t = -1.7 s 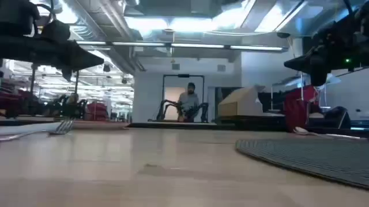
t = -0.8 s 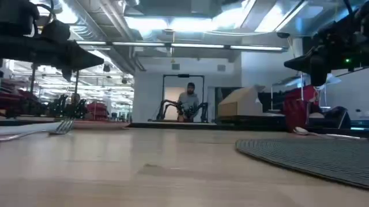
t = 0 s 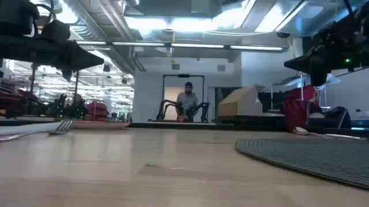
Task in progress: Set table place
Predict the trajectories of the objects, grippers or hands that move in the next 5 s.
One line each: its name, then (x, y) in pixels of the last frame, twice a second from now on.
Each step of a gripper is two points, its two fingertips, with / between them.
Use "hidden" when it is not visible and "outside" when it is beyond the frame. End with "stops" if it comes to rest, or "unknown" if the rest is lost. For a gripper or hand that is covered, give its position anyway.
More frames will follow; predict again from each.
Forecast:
round gray placemat: (334, 158) (334, 158) (334, 158) (334, 158) (334, 158) (334, 158) (334, 158) (334, 158) (334, 158) (329, 159) (308, 158)
right gripper: (284, 63)/(285, 66) (284, 63)/(285, 66) (284, 63)/(285, 66) (284, 63)/(285, 66) (283, 57)/(284, 60) (279, 42)/(281, 45) (263, 37)/(264, 39) (243, 55)/(245, 55) (279, 108)/(282, 107) (279, 136)/(282, 137) (248, 138)/(252, 138)

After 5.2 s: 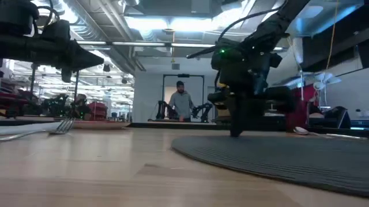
round gray placemat: (297, 157) (286, 154) (276, 150) (265, 147) (250, 143) (235, 139) (226, 137) stops
left gripper: (104, 60)/(103, 62) (103, 59)/(102, 61) (103, 57)/(101, 60) (102, 56)/(101, 59) (102, 57)/(101, 60) (101, 57)/(100, 60) (101, 46)/(99, 50) (81, 59)/(86, 56) (45, 106)/(50, 106) (30, 120)/(37, 119) (30, 127)/(39, 126)
right gripper: (233, 137)/(236, 137) (229, 136)/(233, 136) (226, 136)/(229, 136) (222, 135)/(225, 135) (219, 134)/(222, 134) (215, 132)/(218, 132) (215, 125)/(218, 125) (220, 113)/(223, 113) (223, 104)/(225, 104) (223, 101)/(225, 101) (221, 101)/(224, 101)

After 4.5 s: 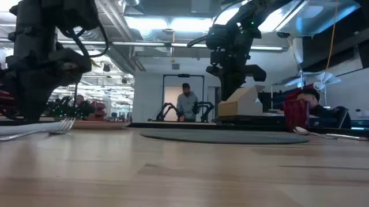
silver fork: (38, 131) (37, 131) (36, 131) (59, 128) (97, 124) (120, 120) (138, 126) (139, 127) stops
left gripper: (30, 120)/(37, 119) (30, 127)/(39, 126) (30, 133)/(41, 133) (55, 131)/(64, 131) (99, 124)/(102, 123) (122, 121)/(125, 120) (138, 128)/(141, 127) (137, 120)/(140, 119) (137, 112)/(139, 111) (121, 103)/(124, 102) (73, 93)/(76, 93)
right gripper: (223, 101)/(225, 101) (221, 101)/(224, 101) (220, 101)/(222, 101) (220, 101)/(222, 101) (220, 101)/(222, 101) (218, 101)/(220, 101) (218, 101)/(220, 101) (218, 101)/(220, 101) (218, 101)/(220, 101) (216, 98)/(218, 99) (210, 94)/(213, 95)

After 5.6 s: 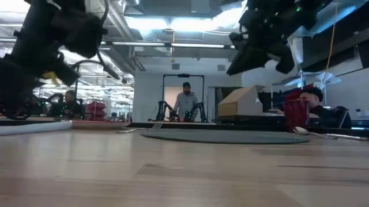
white napkin: (24, 129) (26, 129) (42, 131) (45, 132) (45, 132) (39, 135) (35, 137) stops
left gripper: (7, 117)/(12, 116) (6, 130)/(12, 129) (58, 125)/(62, 125) (14, 108)/(14, 108) (0, 127)/(0, 126) (0, 135)/(0, 133) (0, 108)/(0, 107) outside outside outside outside
right gripper: (227, 73)/(230, 75) (229, 66)/(232, 68) (229, 66)/(232, 69) (233, 70)/(236, 73) stops

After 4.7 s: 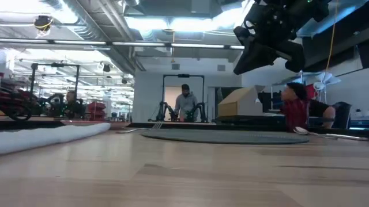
white napkin: (36, 137) (36, 137) (35, 137) (35, 137) (33, 137) (29, 138) (24, 138) (32, 121) stops
left gripper: outside outside outside outside outside outside outside (42, 18)/(47, 17) (76, 29)/(81, 27) (79, 47)/(86, 47) (73, 66)/(81, 68)
right gripper: (234, 72)/(237, 75) (234, 72)/(237, 75) (234, 72)/(237, 75) (234, 72)/(237, 75) (234, 72)/(237, 75) (233, 71)/(236, 74) (233, 71)/(236, 74) (233, 71)/(236, 74) (233, 70)/(237, 73) (231, 74)/(237, 77) (228, 81)/(237, 83)

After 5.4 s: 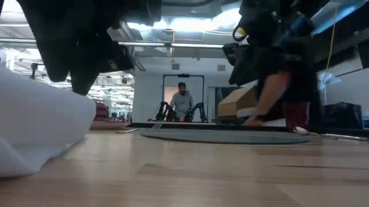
white napkin: (33, 122) (33, 122) (34, 122) (34, 126) (34, 133) (31, 121) (30, 113) (34, 120) (36, 128) (35, 136) (35, 137)
left gripper: (57, 81)/(81, 95) (62, 86)/(94, 103) (59, 101)/(93, 112) (55, 112)/(83, 117) (60, 117)/(72, 117) (62, 83)/(69, 83) (62, 62)/(68, 61) (63, 73)/(67, 73) (62, 80)/(65, 80) (59, 82)/(63, 81) (39, 102)/(44, 101)

